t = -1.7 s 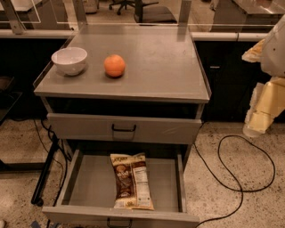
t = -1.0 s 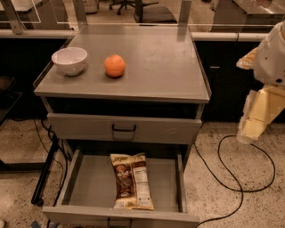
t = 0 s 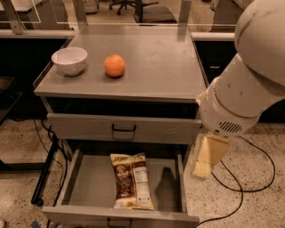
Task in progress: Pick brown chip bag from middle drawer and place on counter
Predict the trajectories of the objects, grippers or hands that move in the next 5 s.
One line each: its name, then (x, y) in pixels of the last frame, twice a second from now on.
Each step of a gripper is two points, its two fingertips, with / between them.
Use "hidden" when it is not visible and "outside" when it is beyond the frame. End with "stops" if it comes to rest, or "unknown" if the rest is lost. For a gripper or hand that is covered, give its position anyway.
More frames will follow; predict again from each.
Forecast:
robot gripper: (198, 177)/(197, 100) (175, 195)/(179, 122) (163, 205)/(170, 134) (154, 207)/(163, 139) (143, 202)/(153, 138) (130, 190)/(140, 134) (125, 189)/(134, 137) (126, 192)/(134, 144) (130, 193)/(135, 150) (130, 193)/(136, 151) (133, 192)/(138, 153)

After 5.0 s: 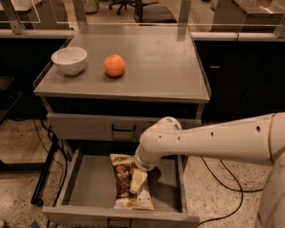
robot gripper: (133, 192)/(138, 153) (134, 193)/(139, 155) (132, 195)/(136, 156) (128, 198)/(134, 159) (128, 202)/(134, 164) (130, 204)/(135, 167) (131, 206)/(136, 171) (131, 201)/(135, 177) (132, 196)/(134, 181) (132, 193)/(133, 182) (131, 190)/(133, 183)

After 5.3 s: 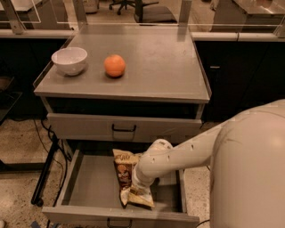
brown chip bag: (134, 178) (135, 176) (137, 177) (141, 180) (149, 186) (152, 185) (162, 181) (170, 171) (172, 162) (175, 149) (176, 140)
robot gripper: (134, 187)/(135, 181) (135, 185)/(136, 180) (137, 186)/(138, 180) (141, 189)/(142, 183) (149, 195)/(150, 189) (152, 194)/(153, 188) (160, 191)/(161, 184) (166, 182)/(167, 175) (168, 173)/(169, 166) (170, 160)/(171, 153) (171, 152)/(172, 145)

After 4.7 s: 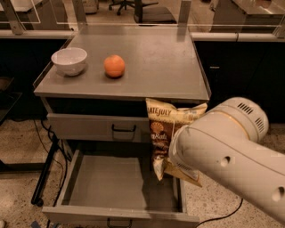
brown chip bag: (175, 141) (176, 139) (177, 130) (179, 118) (180, 106) (176, 94) (171, 82) (167, 72) (165, 65) (163, 58) (161, 57)
robot gripper: (171, 153)/(172, 146) (171, 151)/(172, 144) (172, 143)/(173, 136) (174, 131)/(175, 124) (176, 120)/(177, 112) (172, 107)/(173, 100) (169, 95)/(170, 87) (166, 84)/(168, 77) (165, 78)/(166, 71) (164, 72)/(165, 65) (163, 69)/(164, 62)

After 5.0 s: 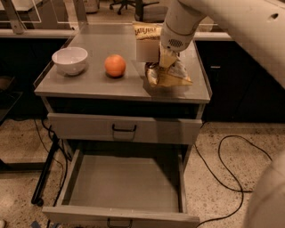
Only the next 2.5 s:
brown chip bag: (161, 57) (162, 61) (162, 64) (163, 65) (163, 66) (164, 67)
robot gripper: (163, 69)/(164, 62) (163, 71)/(164, 64) (163, 73)/(164, 66) (163, 75)/(164, 67) (163, 79)/(164, 64) (162, 84)/(165, 58)

